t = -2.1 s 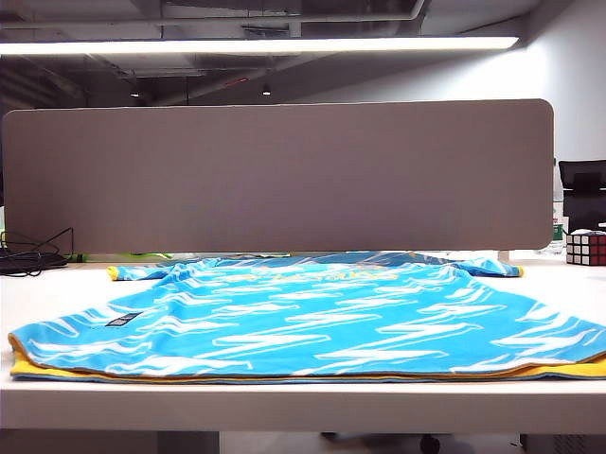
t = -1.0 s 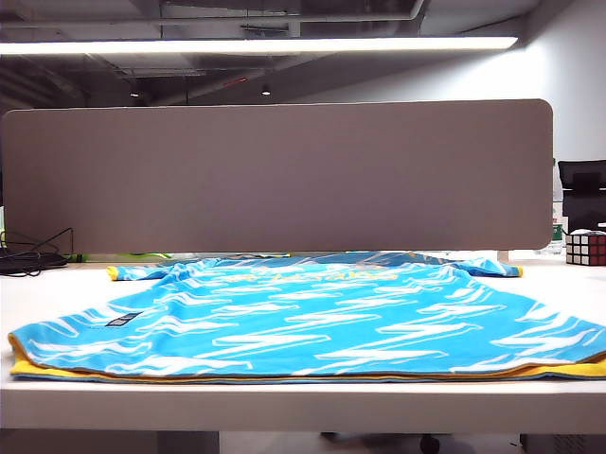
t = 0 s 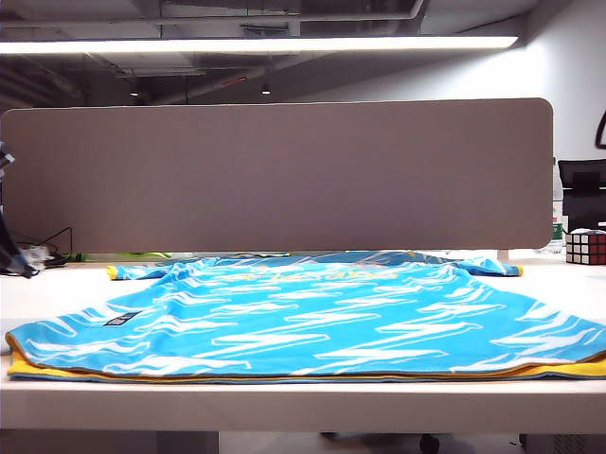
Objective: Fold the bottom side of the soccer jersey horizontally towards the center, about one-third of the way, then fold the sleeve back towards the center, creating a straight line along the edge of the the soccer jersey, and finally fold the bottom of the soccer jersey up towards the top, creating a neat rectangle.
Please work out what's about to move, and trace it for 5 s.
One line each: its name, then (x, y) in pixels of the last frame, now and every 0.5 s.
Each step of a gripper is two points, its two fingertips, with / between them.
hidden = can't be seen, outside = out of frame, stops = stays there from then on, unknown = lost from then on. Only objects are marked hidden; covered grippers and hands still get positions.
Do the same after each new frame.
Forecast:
blue soccer jersey: (316, 325) (316, 325) (319, 325) (323, 325) (308, 322) (303, 273) (308, 225) (305, 279) (311, 306) stops
robot's left gripper: outside/(26, 277) (7, 347)/(53, 306) (35, 360)/(78, 319) (92, 369)/(116, 348) (48, 365)/(55, 360) outside outside (131, 152)/(135, 147) (119, 231)/(153, 208) (0, 258)/(49, 233) (15, 303)/(61, 276)
robot's right gripper: outside (585, 298)/outside (562, 303)/outside (551, 335)/(592, 369) (595, 325)/(599, 329) outside outside (497, 167)/(500, 169) (456, 167)/(495, 196) (551, 224)/(600, 252) (544, 271)/(598, 303)

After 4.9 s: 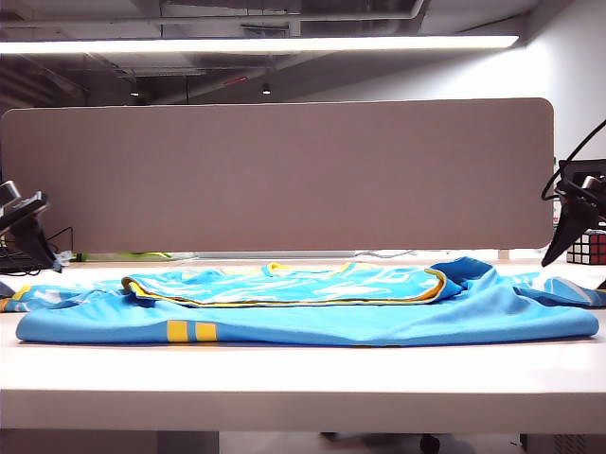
blue soccer jersey: (311, 306) (313, 306) (313, 306) (313, 300) (312, 294) (311, 310) (311, 312) (311, 312) (311, 312) (310, 312) (306, 307)
robot's left gripper: (11, 303)/(58, 275) (61, 301)/(75, 292) (67, 295)/(72, 292) (99, 201)/(102, 199) (195, 205)/(198, 202) (165, 283)/(188, 268) (59, 170)/(100, 141) outside/(18, 239) outside/(24, 294) (30, 346)/(81, 294) (56, 343)/(77, 319)
robot's right gripper: (548, 271)/(603, 302) (509, 279)/(551, 302) (537, 295)/(550, 301) (523, 234)/(526, 236) (404, 235)/(407, 236) (384, 269)/(427, 271) (455, 156)/(509, 168) (573, 235)/outside (557, 298)/outside (540, 301)/(597, 351) (518, 317)/(552, 350)

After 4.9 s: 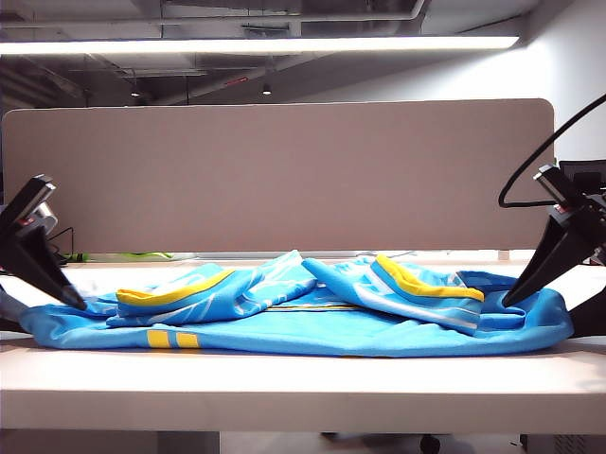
blue soccer jersey: (307, 311) (305, 290) (300, 208) (292, 255) (317, 285) stops
robot's left gripper: (52, 344)/(77, 317) (48, 283)/(53, 277) outside (106, 202)/(109, 198) (120, 224)/(147, 193) (104, 97)/(108, 93) outside outside outside outside outside
robot's right gripper: (516, 315)/(553, 350) (553, 276)/(557, 280) outside (501, 202)/(504, 205) (454, 180)/(484, 210) (478, 86)/(480, 89) outside outside outside outside outside

